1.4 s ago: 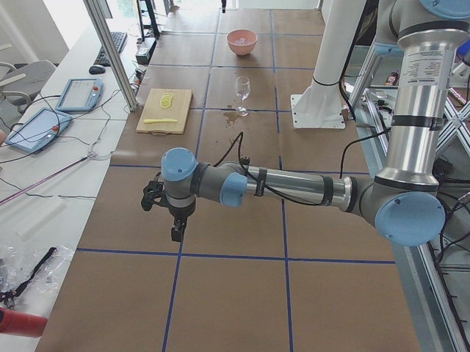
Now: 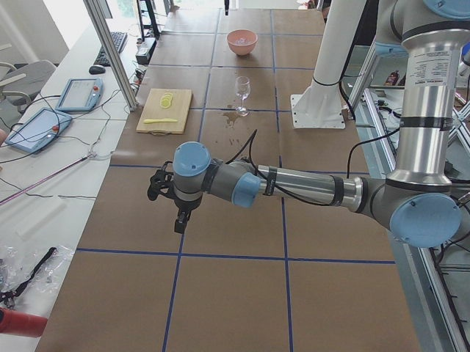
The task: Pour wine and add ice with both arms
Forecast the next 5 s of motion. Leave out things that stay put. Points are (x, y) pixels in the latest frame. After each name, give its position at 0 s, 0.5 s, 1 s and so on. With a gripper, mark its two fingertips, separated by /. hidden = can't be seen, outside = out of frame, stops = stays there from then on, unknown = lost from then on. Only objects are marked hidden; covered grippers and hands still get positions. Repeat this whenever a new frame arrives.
robot's left gripper: (182, 229)/(191, 204) (188, 203)/(202, 183) (211, 188)/(223, 171) (229, 195)/(241, 177) (239, 197)/(250, 180) (248, 196)/(256, 178) (252, 192)/(258, 174) (255, 188)/(261, 170) (253, 180)/(258, 164) (251, 178)/(255, 162) (247, 179)/(251, 164)

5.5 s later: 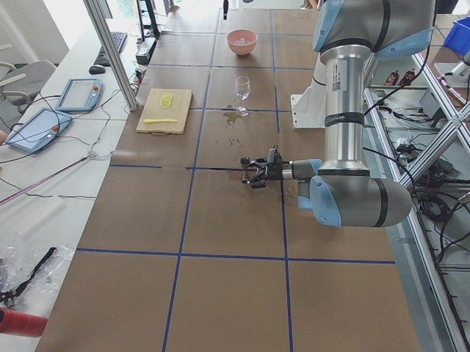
steel jigger: (245, 168) (244, 165) (242, 161) (241, 158) (239, 135) (237, 112) (236, 94) (237, 90) (238, 87) stops
robot's left gripper: (241, 181)/(245, 166) (240, 180)/(243, 168) (239, 172)/(240, 169) (237, 162)/(238, 159) (236, 135)/(238, 132) (234, 110)/(235, 107) (231, 95)/(233, 93) (232, 89)/(234, 88) stops

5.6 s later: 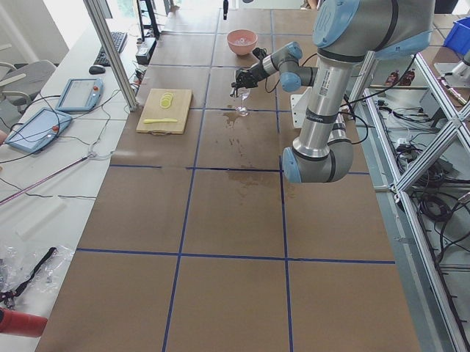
steel jigger: (237, 84) (237, 84) (237, 83) (237, 83) (236, 81) (234, 86) (233, 94) (232, 107) (232, 122) (233, 141) (233, 160)
robot's left gripper: (232, 87)/(235, 89) (233, 86)/(235, 89) (233, 86)/(236, 89) (233, 85)/(235, 88) (231, 81)/(234, 84) (229, 87)/(231, 88) (229, 94)/(231, 94) (229, 105)/(231, 104) (229, 131)/(231, 128) (229, 161)/(230, 158) (231, 171)/(232, 167)

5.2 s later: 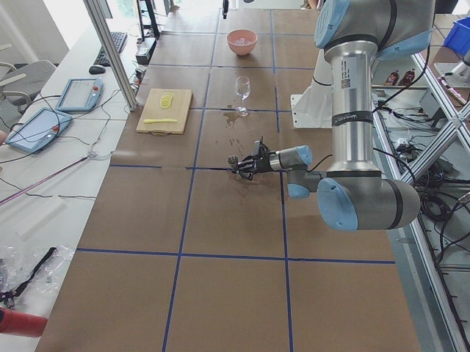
robot's left gripper: (232, 172)/(233, 168) (234, 175)/(235, 171) (234, 176)/(236, 168) (237, 180)/(241, 164) (247, 182)/(254, 168) (250, 200)/(261, 188) (248, 214)/(260, 199) (238, 219)/(249, 202) (236, 219)/(247, 202) (240, 217)/(250, 199) (236, 216)/(245, 196)
robot's right gripper: (227, 23)/(226, 20) (227, 23)/(226, 20) (227, 23)/(226, 20) (227, 23)/(226, 20) (226, 23)/(226, 19) (225, 21)/(226, 18) (230, 27)/(232, 24) (236, 36)/(239, 32) (240, 44)/(245, 39) (241, 46)/(246, 41) (242, 47)/(245, 43)

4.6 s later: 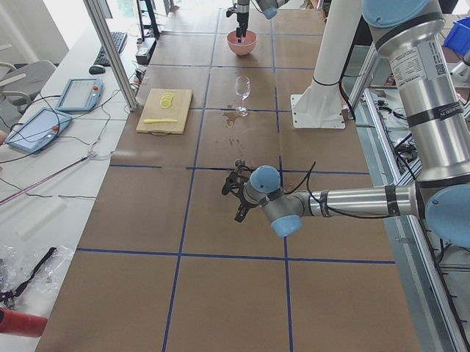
clear ice cube: (241, 41) (241, 41) (240, 41) (234, 40) (229, 40) (228, 45) (236, 59) (241, 70) (241, 74) (242, 80) (242, 88)
robot's left gripper: (238, 216)/(248, 197) (235, 216)/(244, 196) (236, 217)/(244, 196) (223, 217)/(232, 196) (185, 226)/(197, 206) (173, 233)/(183, 210) (178, 236)/(187, 213) (180, 237)/(188, 214) (183, 241)/(191, 217) stops
robot's right gripper: (242, 46)/(246, 41) (243, 47)/(244, 45) (242, 45)/(243, 43) (232, 40)/(234, 39) (227, 40)/(228, 39) (230, 52)/(232, 51) (240, 68)/(242, 67) (244, 75)/(246, 74) (244, 79)/(246, 78) (243, 81)/(245, 79) (239, 76)/(246, 72)

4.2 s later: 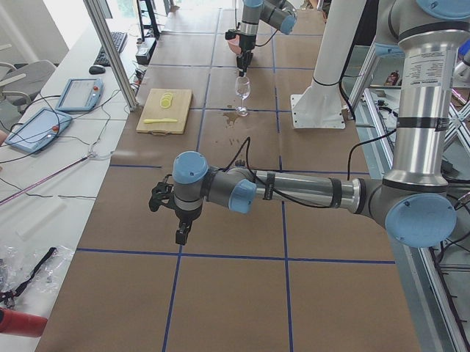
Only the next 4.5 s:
clear ice cube: (242, 76) (242, 84) (242, 92) stops
robot's left gripper: (183, 241)/(192, 217) (183, 241)/(192, 217) (183, 240)/(192, 217) (181, 235)/(190, 212) (178, 227)/(189, 205) (176, 223)/(187, 200) (176, 222)/(187, 200) (178, 222)/(189, 200) (184, 222)/(196, 199) (186, 218)/(197, 196)
robot's right gripper: (243, 80)/(245, 79) (242, 81)/(246, 78) (235, 66)/(242, 62) (228, 48)/(234, 42) (223, 32)/(225, 25) (222, 17)/(222, 11) stops

